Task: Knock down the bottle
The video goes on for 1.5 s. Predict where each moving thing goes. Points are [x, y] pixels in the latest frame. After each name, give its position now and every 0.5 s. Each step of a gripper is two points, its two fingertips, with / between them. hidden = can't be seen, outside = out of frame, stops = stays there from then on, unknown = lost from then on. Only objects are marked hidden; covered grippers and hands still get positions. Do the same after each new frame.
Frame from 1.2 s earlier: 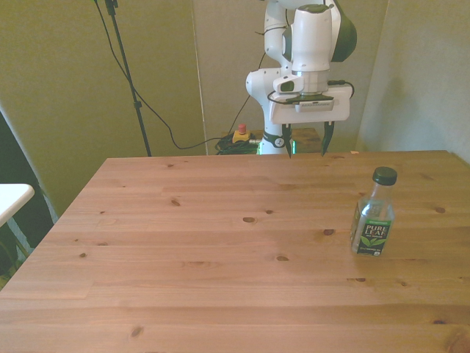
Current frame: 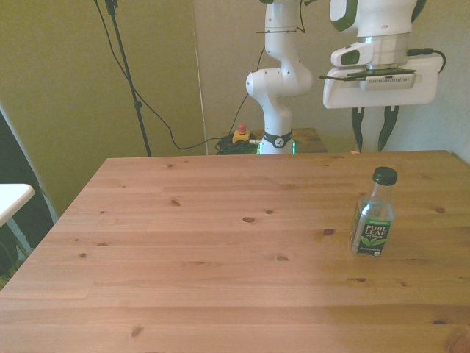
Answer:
robot gripper: [361, 152]/[380, 152] [381, 171]/[383, 171] [380, 182]/[382, 182] [381, 188]/[383, 188]

